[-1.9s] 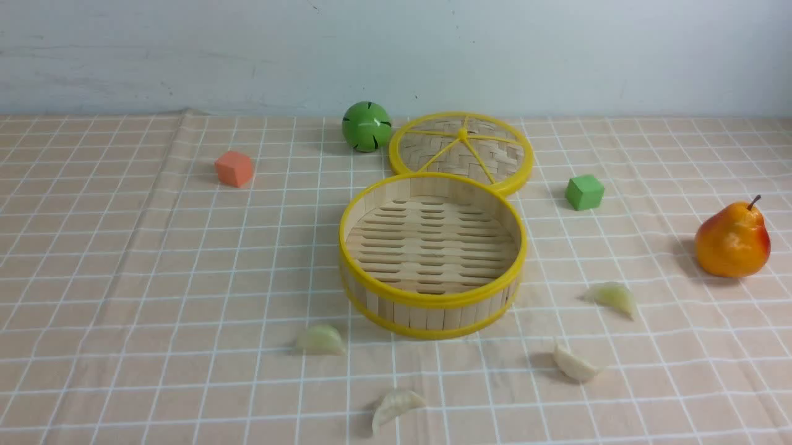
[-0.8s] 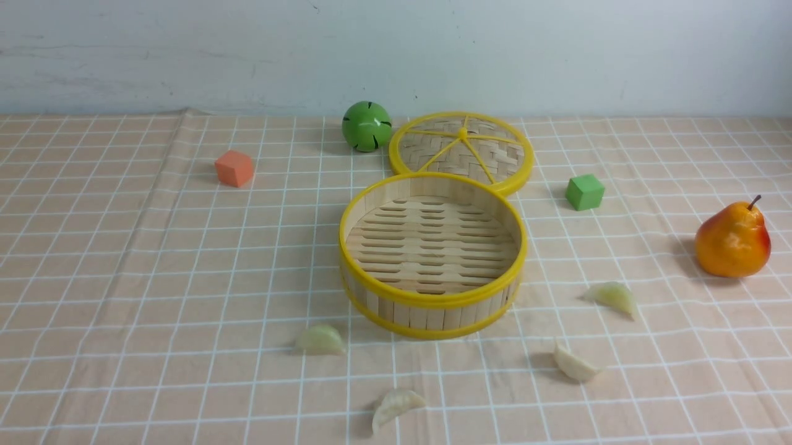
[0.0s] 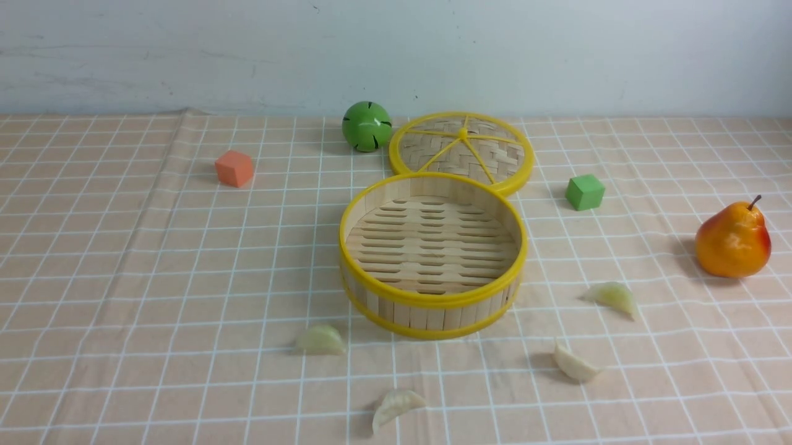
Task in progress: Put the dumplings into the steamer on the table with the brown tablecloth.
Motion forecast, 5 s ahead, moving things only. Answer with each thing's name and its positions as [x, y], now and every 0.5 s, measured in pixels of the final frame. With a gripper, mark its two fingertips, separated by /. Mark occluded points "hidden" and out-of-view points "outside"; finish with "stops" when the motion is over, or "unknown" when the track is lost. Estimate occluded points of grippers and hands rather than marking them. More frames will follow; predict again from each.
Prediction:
pale green dumpling: [321, 340] [321, 340] [321, 340] [321, 340] [321, 340] hidden hidden hidden [403, 222] [403, 228] [402, 234]
robot's left gripper: outside outside [46, 442]/[44, 420] [30, 390]/[31, 390] [210, 307]/[211, 308] [291, 313]/[315, 354] [326, 330]/[342, 360] [337, 249]/[357, 262] [405, 202]/[427, 206] [381, 217]/[424, 227] [379, 193]/[433, 210]

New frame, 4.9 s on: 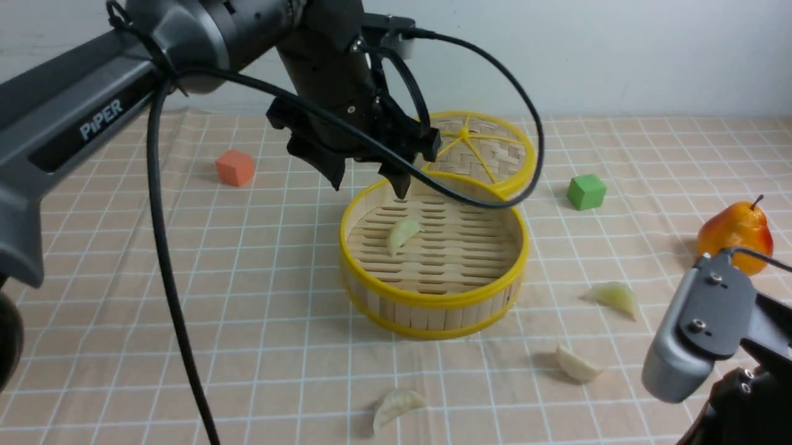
white dumpling: [396, 408] [396, 408] [394, 409] [407, 392] [425, 313] [438, 250] stops
robot's left gripper: [351, 177]/[408, 190] [402, 358]/[446, 398] [379, 384]/[414, 425] [400, 388]/[416, 403] [468, 215]/[488, 223] [438, 240]/[458, 248] [409, 136]/[448, 148] outside [199, 194]/[199, 194] [66, 325]/[66, 325] [38, 324]/[38, 324]
robot's right gripper: outside outside outside outside outside outside outside [635, 338]/[635, 338] [542, 367]/[573, 336] [562, 352]/[578, 337] [458, 219]/[476, 208]

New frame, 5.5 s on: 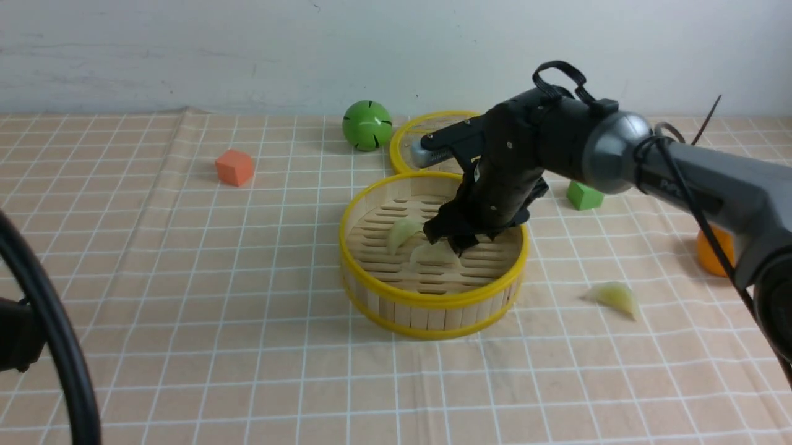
pale green dumpling: [614, 298] [614, 298] [618, 299] [612, 286] [486, 236] [424, 281] stops
robot's left gripper: [38, 326]/[39, 326] [42, 330]/[42, 330] [43, 331]/[43, 332] [42, 331]/[43, 332] [42, 331]/[44, 332] [42, 393]/[44, 395] outside outside stops
robot's right gripper: [454, 246]/[485, 232] [561, 195]/[607, 170] [611, 314]/[647, 294] [609, 301]/[623, 293] [469, 230]/[484, 219] [413, 289]/[432, 271] [424, 200]/[442, 188] [521, 215]/[521, 215] [668, 248]/[668, 247] [673, 264]/[674, 262] outside

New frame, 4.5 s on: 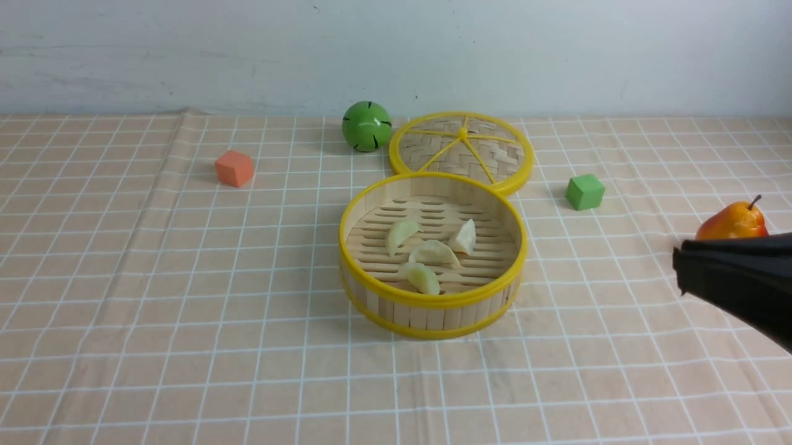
robot's left gripper: outside outside outside outside outside [16, 379]/[16, 379] outside outside stops
robot's right gripper: [673, 264]/[674, 262] outside outside outside outside outside stops

